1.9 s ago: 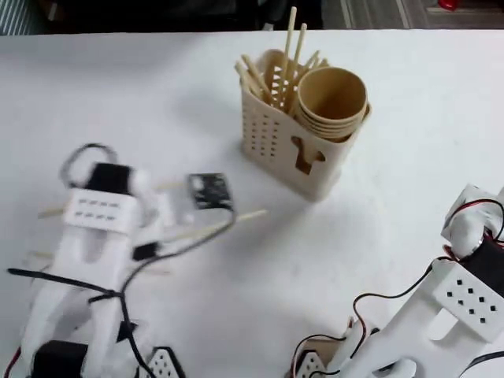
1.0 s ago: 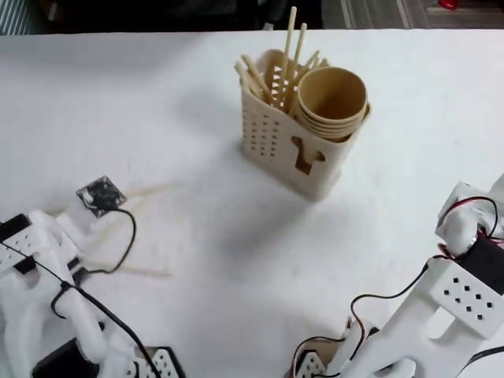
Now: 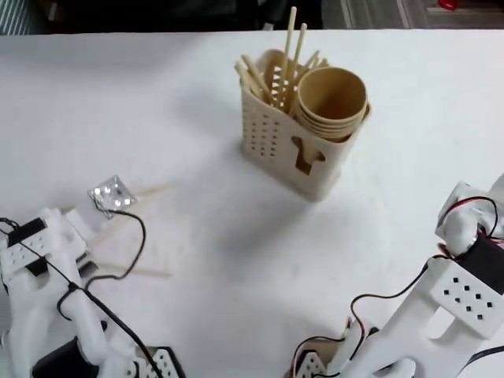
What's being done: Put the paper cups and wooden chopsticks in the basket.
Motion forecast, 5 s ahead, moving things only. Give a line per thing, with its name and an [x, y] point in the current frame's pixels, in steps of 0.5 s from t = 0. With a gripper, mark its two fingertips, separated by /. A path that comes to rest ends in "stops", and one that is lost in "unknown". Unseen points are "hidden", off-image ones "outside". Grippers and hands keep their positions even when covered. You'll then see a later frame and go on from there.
wooden chopstick: [100, 265] [100, 264] [99, 255] [98, 228] [120, 195] [143, 162] [196, 62] [263, 64] [262, 95] stops
left gripper: [92, 273]/[73, 257] [105, 271]/[84, 250] [106, 260]/[83, 237] [97, 234]/[91, 228] [120, 202]/[114, 197] [142, 170]/[136, 166] [199, 65]/[193, 61] [282, 52]/[267, 47] [299, 78]/[252, 66] [195, 120]/[157, 99] [130, 174]/[102, 151]
right gripper: [471, 220]/[476, 224] [471, 220]/[476, 224] [471, 220]/[476, 224] [471, 220]/[476, 224] [470, 220]/[475, 224] [469, 220]/[474, 224] [464, 219]/[469, 223] [463, 220]/[469, 224] stops

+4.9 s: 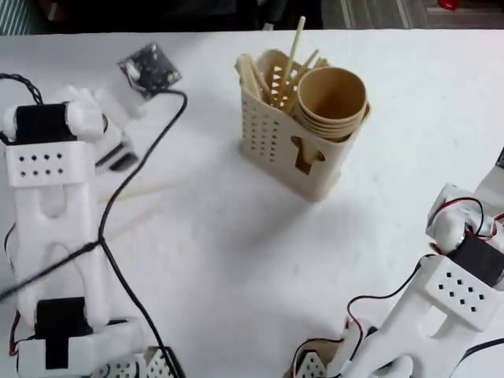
wooden chopstick: [94, 244] [94, 244] [94, 244] [95, 244] [96, 243] [97, 243] [108, 228] [117, 211] hidden hidden [257, 63]
left gripper: [129, 164]/[101, 142] [131, 217]/[106, 189] [140, 216]/[113, 188] [144, 214]/[119, 189] [145, 221]/[121, 193] [147, 227]/[122, 197] [145, 218]/[130, 199] [144, 190]/[138, 182] [165, 138]/[158, 132] [217, 77]/[210, 72] [258, 46]/[250, 42]

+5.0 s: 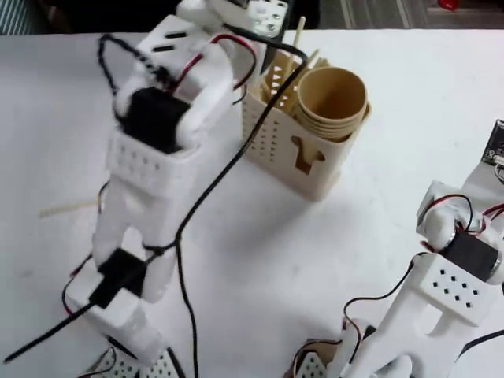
wooden chopstick: [257, 63] [263, 93] [261, 98] stops
wooden chopstick: [109, 198] [109, 198] [109, 198] [109, 198] [109, 198] [107, 196] [102, 188] [170, 119] [238, 49] [251, 62] [264, 75]
left gripper: [258, 46]/[250, 42] [279, 49]/[250, 38] [180, 82]/[154, 69] [159, 146]/[138, 131] [150, 193]/[131, 174] [151, 197]/[136, 180] [142, 178]/[138, 172] [188, 108]/[183, 103] [235, 38]/[228, 34] [259, 42]/[242, 35] [283, 46]/[256, 36]

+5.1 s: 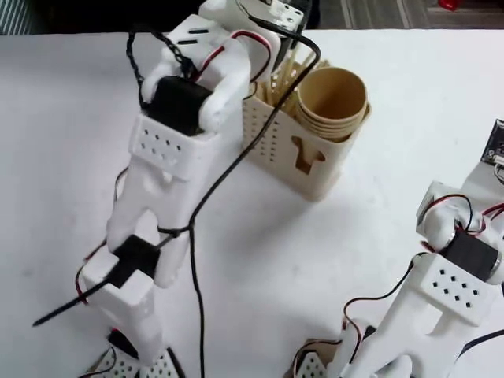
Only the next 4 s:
wooden chopstick: [266, 77] [269, 89] stops
left gripper: [288, 47]/[258, 36] [212, 29]/[201, 24] [90, 20]/[81, 18] [38, 105]/[32, 106] [49, 172]/[43, 173] [81, 201]/[74, 201] [113, 241]/[107, 240] [127, 260]/[120, 258] [128, 264]/[122, 263]
right gripper: [451, 217]/[457, 220] [447, 216]/[453, 219] [405, 216]/[412, 217] [367, 228]/[374, 227] [348, 240]/[355, 239] [336, 248]/[343, 246] [328, 255]/[335, 253] [324, 259]/[331, 258] [323, 263]/[329, 261]

